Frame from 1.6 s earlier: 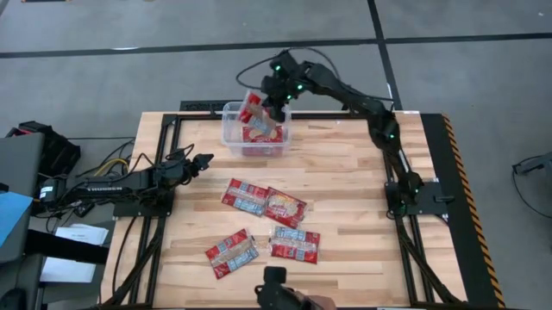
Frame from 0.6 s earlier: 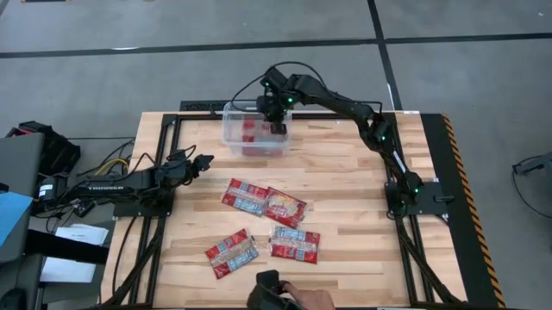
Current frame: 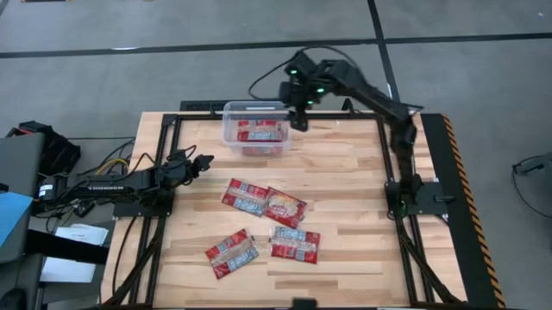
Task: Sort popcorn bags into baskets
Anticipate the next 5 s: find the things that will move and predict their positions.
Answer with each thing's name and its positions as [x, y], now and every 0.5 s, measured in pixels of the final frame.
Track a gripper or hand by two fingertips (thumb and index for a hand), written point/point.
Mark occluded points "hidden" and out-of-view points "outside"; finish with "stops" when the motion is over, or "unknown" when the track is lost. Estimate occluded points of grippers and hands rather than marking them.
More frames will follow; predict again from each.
red popcorn bag: [285, 208] [285, 208] [285, 208] [284, 208] [286, 209] [281, 192] [271, 162] [260, 132] [257, 124] [258, 128] [260, 130]
robot's right gripper: [285, 120]/[286, 108] [324, 169]/[325, 157] [296, 197]/[299, 187] [293, 212]/[296, 202] [298, 203]/[298, 203] [302, 182]/[302, 181] [302, 168]/[302, 168] [282, 131]/[282, 131] [265, 112]/[265, 112] [269, 117]/[269, 114] [270, 116]/[271, 108]

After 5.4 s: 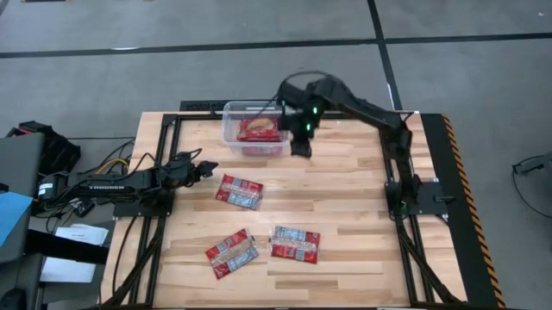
red popcorn bag: [295, 245] [295, 245] [295, 245] [295, 245] [294, 243] [294, 236] [287, 220] [275, 183] [259, 116] [259, 124] [260, 128]
robot's left gripper: [211, 165]/[218, 164] [214, 170]/[221, 170] [215, 174]/[222, 175] [215, 175]/[222, 175] [215, 176]/[222, 175] [215, 177]/[222, 177] [215, 177]/[222, 177] [215, 178]/[222, 177] [214, 176]/[222, 177] stops
robot's right gripper: [295, 157]/[295, 150] [309, 230]/[309, 219] [312, 256]/[313, 238] [309, 262]/[310, 243] [303, 267]/[305, 249] [303, 250]/[307, 238] [302, 238]/[303, 237] [287, 194]/[287, 194] [266, 127]/[266, 127] [265, 126]/[265, 126] [270, 131]/[271, 127]

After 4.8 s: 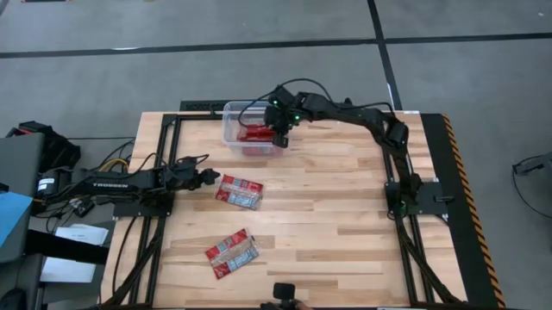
red popcorn bag: [240, 192] [240, 192] [240, 192] [243, 193] [253, 196] [261, 198] stops
robot's left gripper: [213, 175]/[221, 174] [213, 174]/[221, 173] [215, 184]/[223, 185] [223, 188]/[230, 189] [231, 193]/[238, 195] [244, 191]/[245, 192] [243, 196]/[243, 196] [245, 197]/[245, 197] [245, 195]/[245, 195] stops
robot's right gripper: [271, 129]/[271, 128] [268, 127]/[269, 117] [283, 140]/[282, 126] [303, 169]/[301, 157] [302, 182]/[305, 173] [301, 189]/[305, 181] [293, 185]/[299, 180] [285, 184]/[290, 176] [274, 193]/[280, 183] [275, 204]/[278, 193] [277, 201]/[277, 200]

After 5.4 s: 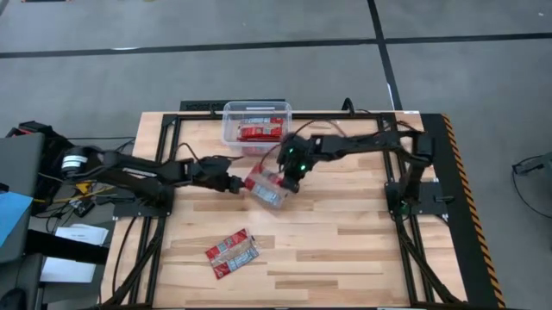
red popcorn bag: [268, 186] [267, 165] [265, 144] [263, 123] stops
red popcorn bag: [232, 253] [232, 253] [232, 253] [232, 253] [232, 253] [232, 253] [232, 253] [232, 253] [244, 254] [257, 255] [263, 250]
hand on the right: outside outside outside [309, 288]/[297, 271] [308, 289]/[295, 269] [309, 308]/[303, 295] outside outside outside outside outside
robot's left gripper: [245, 183]/[247, 184] [235, 176]/[238, 177] [231, 180]/[233, 180] [227, 179]/[231, 179] [227, 176]/[230, 176] [226, 198]/[229, 200] [218, 235]/[218, 235] [213, 258]/[214, 258] [224, 260]/[224, 260] [236, 247]/[236, 247] [251, 235]/[251, 235]
robot's right gripper: [279, 188]/[280, 187] [288, 139]/[288, 139] [279, 114]/[279, 114] [277, 116]/[276, 115] [275, 116]/[273, 105] [274, 114]/[273, 101] [292, 130]/[290, 117] [302, 171]/[298, 158] [351, 150]/[354, 136] [326, 197]/[331, 190] [291, 215]/[297, 206]

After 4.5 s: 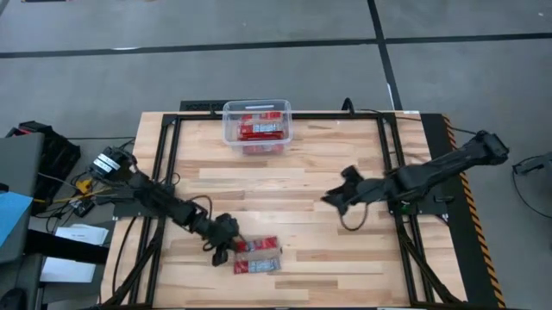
red popcorn bag: [257, 255] [263, 250] [270, 246] [274, 243] [270, 235] [268, 199] [263, 138] [264, 122] stops
hand on the right: outside outside outside outside outside outside outside [312, 307]/[303, 295] [304, 290]/[292, 272] outside outside
robot's left gripper: [236, 247]/[236, 247] [251, 235]/[251, 235] [253, 231]/[253, 231] [254, 228]/[254, 228] [256, 227]/[256, 227] [252, 215]/[252, 215] [236, 195]/[236, 195] [232, 191]/[232, 191] [230, 183]/[230, 183] [229, 171]/[229, 171] [201, 135]/[201, 135]
robot's right gripper: [326, 197]/[331, 190] [291, 215]/[297, 206] [279, 223]/[278, 211] [286, 239]/[284, 228] [286, 235]/[286, 234] [283, 205]/[283, 205] [280, 143]/[280, 142] [276, 111]/[276, 111] [269, 109]/[269, 107] [273, 98]/[274, 88] [351, 117]/[351, 103]

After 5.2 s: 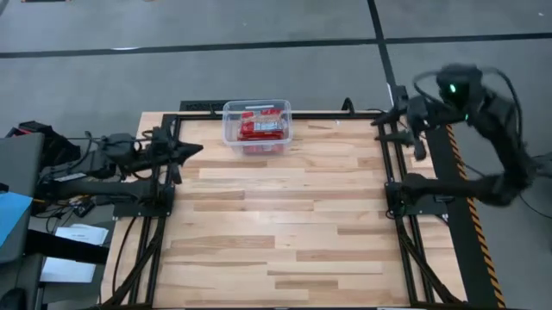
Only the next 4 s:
robot's left gripper: [200, 141]/[200, 141] [218, 167]/[218, 167] [219, 169]/[219, 169] [220, 174]/[220, 174] [221, 176]/[221, 176] [219, 172]/[219, 172] [214, 171]/[214, 171] stops
robot's right gripper: [371, 138]/[368, 123] [350, 163]/[345, 153] [379, 168]/[374, 157] [353, 172]/[349, 163] [343, 177]/[343, 167] [341, 180]/[341, 171] stops

